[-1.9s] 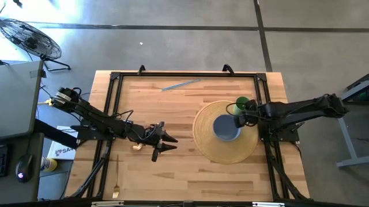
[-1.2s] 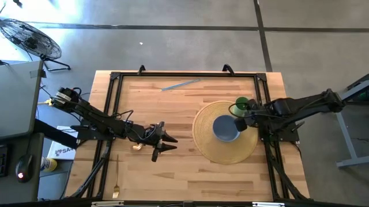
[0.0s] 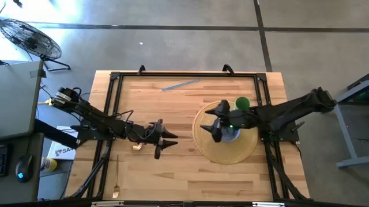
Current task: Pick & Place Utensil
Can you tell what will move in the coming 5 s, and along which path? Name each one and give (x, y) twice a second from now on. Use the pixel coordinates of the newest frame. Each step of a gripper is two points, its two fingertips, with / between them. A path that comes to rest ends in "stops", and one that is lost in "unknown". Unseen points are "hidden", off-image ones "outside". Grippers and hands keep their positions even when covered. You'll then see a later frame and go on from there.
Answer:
blue straw: (180, 85) (180, 85) (180, 85) (180, 85) (180, 85) (178, 86) (182, 93) (187, 99) (191, 104) (196, 109) (196, 108)
robot's left gripper: (178, 138)/(178, 143) (173, 127)/(175, 131) (168, 97)/(171, 100) (169, 88)/(171, 91) (167, 87)/(169, 89) (167, 91)/(167, 91) (169, 98)/(169, 98) (167, 104)/(167, 104) (174, 114)/(174, 114) (176, 119)/(176, 119) (177, 119)/(177, 119)
robot's right gripper: (200, 125)/(205, 112) (191, 116)/(196, 103) (190, 117)/(194, 103) (188, 120)/(192, 106) (186, 123)/(189, 109) (186, 121)/(189, 108) (193, 121)/(197, 107) (197, 129)/(202, 115) (197, 131)/(202, 119) (201, 109)/(208, 100) (200, 103)/(204, 98)

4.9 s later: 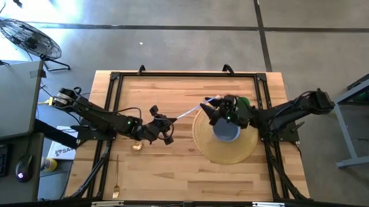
blue straw: (196, 108) (196, 108) (196, 108) (204, 102) (223, 93) (247, 92) (243, 101) (236, 102) stops
robot's left gripper: (177, 119)/(177, 119) (177, 119)/(177, 119) (177, 119)/(177, 119) (175, 117)/(178, 121) (174, 115)/(177, 120) (176, 120)/(178, 125) (176, 119)/(178, 124) (176, 119)/(179, 124) (166, 120)/(170, 125) (145, 132)/(149, 134) (137, 134)/(142, 134)
robot's right gripper: (200, 104)/(205, 99) (200, 102)/(203, 99) (201, 102)/(201, 102) (202, 101)/(203, 101) (227, 88)/(227, 88) (250, 86)/(250, 86) (248, 93)/(248, 92) (243, 100)/(246, 96) (244, 93)/(249, 88) stops

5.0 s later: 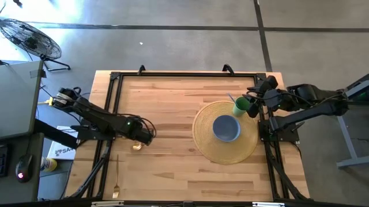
gold spoon: (133, 136) (133, 136) (134, 136) (139, 134) (158, 129) stops
robot's left gripper: (137, 134)/(142, 134) (133, 137)/(138, 136) (135, 139)/(139, 139) (142, 137)/(143, 137) (162, 133)/(163, 133) (160, 130)/(161, 130) (159, 128)/(160, 128) (159, 128)/(160, 129) (159, 127)/(161, 129) (161, 129)/(166, 132) (160, 130)/(164, 132)

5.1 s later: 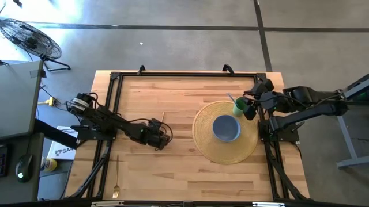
gold spoon: (161, 128) (163, 129) (164, 126) (174, 123) (181, 119) (187, 117) (190, 117) (191, 118) (196, 119) (213, 120) (230, 121)
robot's left gripper: (160, 130)/(163, 132) (161, 131)/(162, 132) (163, 129)/(163, 129) (172, 125)/(172, 125) (180, 119)/(180, 120) (184, 119)/(184, 119) (184, 119)/(184, 119) (184, 119)/(185, 119) (185, 119)/(185, 121) (182, 120)/(184, 125) (183, 123)/(185, 128)
robot's right gripper: (240, 98)/(244, 93) (240, 99)/(244, 93) (237, 106)/(240, 100) (215, 128)/(216, 121) (200, 126)/(202, 119) (193, 120)/(195, 114) (190, 121)/(192, 113) (191, 119)/(191, 116) (192, 118)/(192, 117) (213, 120)/(214, 119) (236, 117)/(236, 116)

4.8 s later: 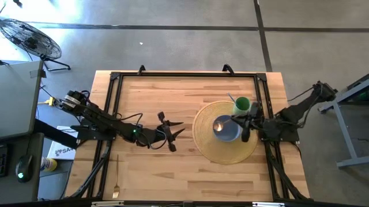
gold spoon: (229, 120) (231, 122) (232, 123) (232, 125) (232, 125) (232, 125) (233, 127) stops
robot's right gripper: (231, 118)/(231, 117) (235, 118)/(236, 117) (232, 122)/(233, 121) (233, 121)/(234, 121) (233, 119)/(234, 118) (233, 119)/(234, 118) (234, 120)/(235, 120) (236, 122)/(237, 121) (237, 121)/(238, 121) stops

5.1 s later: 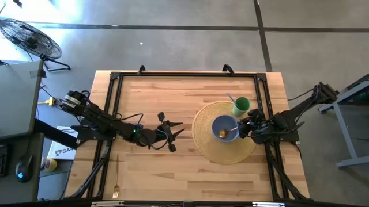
robot's left gripper: (183, 124)/(185, 129) (183, 124)/(185, 129) (183, 124)/(185, 129) (183, 124)/(185, 129) (183, 124)/(185, 129) (183, 124)/(185, 129) (184, 139)/(184, 144) (153, 160)/(154, 165) (132, 176)/(136, 179) (120, 177)/(124, 179) (121, 175)/(125, 177)
robot's right gripper: (238, 122)/(241, 120) (237, 124)/(242, 121) (238, 125)/(243, 122) (238, 125)/(244, 122) (239, 125)/(244, 121) (237, 126)/(241, 121) (228, 136)/(228, 128) (227, 135)/(226, 126) (226, 147)/(222, 137) (217, 162)/(212, 153) (217, 162)/(212, 153)

